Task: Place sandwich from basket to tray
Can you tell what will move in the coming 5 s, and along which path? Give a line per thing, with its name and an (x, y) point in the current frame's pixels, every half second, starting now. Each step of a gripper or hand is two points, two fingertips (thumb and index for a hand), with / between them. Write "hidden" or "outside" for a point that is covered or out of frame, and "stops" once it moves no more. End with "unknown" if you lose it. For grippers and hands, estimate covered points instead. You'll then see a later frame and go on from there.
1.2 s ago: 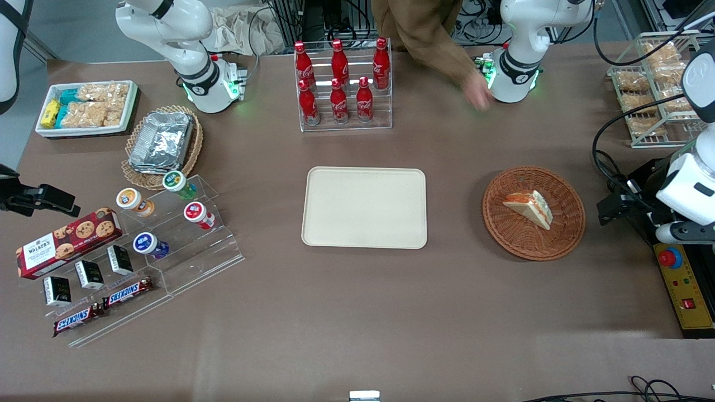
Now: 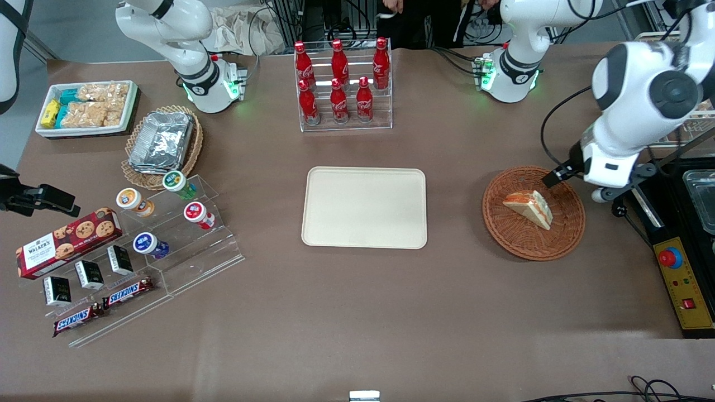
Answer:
wrapped triangular sandwich: (530, 207) (530, 207) (530, 207) (534, 206) (538, 206) (551, 199) (512, 188) hidden (409, 221) stops
right gripper: (546, 183)/(552, 176) (540, 198)/(546, 189) (533, 212)/(540, 201) (537, 211)/(544, 200) (541, 209)/(548, 198) (553, 202)/(560, 190) (510, 193)/(516, 182) (435, 209)/(446, 207) (406, 220)/(420, 220) (401, 222)/(419, 222) (440, 222)/(459, 222)
hand on the left: (400, 10)/(395, 12) (369, 7)/(364, 10) (337, 4)/(333, 8) (322, 21)/(317, 25) (307, 37)/(301, 43) (322, 33)/(317, 39) (346, 14)/(341, 19) outside (375, 11)/(371, 17) (337, 10)/(333, 15) (359, 13)/(355, 19)
hand on the right: outside outside (395, 29)/(401, 36) outside outside (388, 7)/(392, 10) outside outside (411, 6)/(413, 12) outside (418, 7)/(421, 11)

